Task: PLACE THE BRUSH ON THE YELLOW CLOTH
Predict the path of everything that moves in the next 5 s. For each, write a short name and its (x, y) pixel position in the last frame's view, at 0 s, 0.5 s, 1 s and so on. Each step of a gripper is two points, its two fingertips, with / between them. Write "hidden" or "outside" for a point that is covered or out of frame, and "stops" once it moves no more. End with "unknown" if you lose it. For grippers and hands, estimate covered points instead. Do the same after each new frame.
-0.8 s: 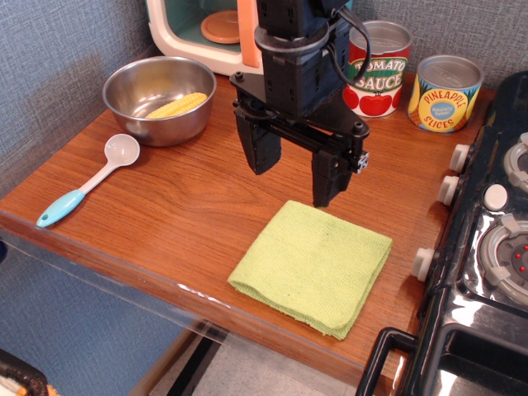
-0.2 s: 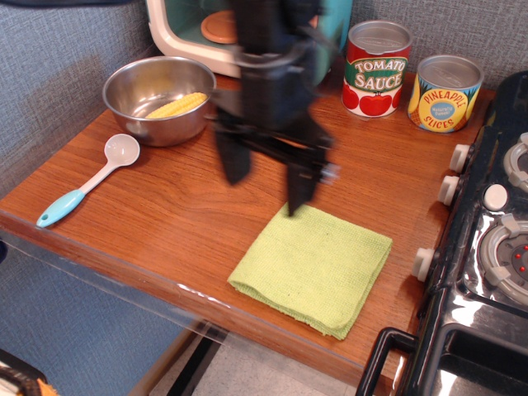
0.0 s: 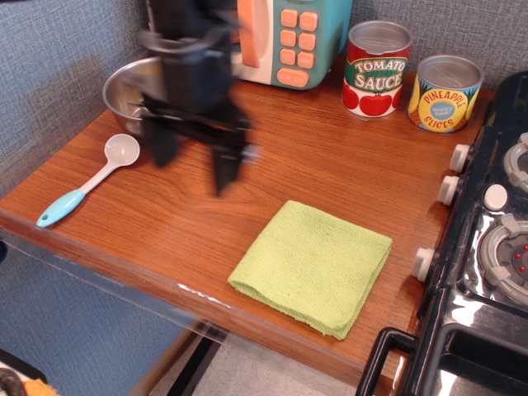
white spoon with light blue handle: (92, 180) (92, 180) (92, 180) (95, 181) (98, 181) (173, 201) (247, 221) (322, 241) (325, 243) (317, 255) (317, 259)
black robot gripper: (162, 165)/(219, 195) (54, 175)/(101, 199) (25, 179)/(59, 202) (46, 193)/(73, 210) (68, 208)/(86, 219) (142, 230)/(165, 242) (217, 252)/(244, 265) (291, 274)/(323, 287) (293, 271)/(323, 287) (284, 258)/(333, 288) (266, 234)/(328, 270)

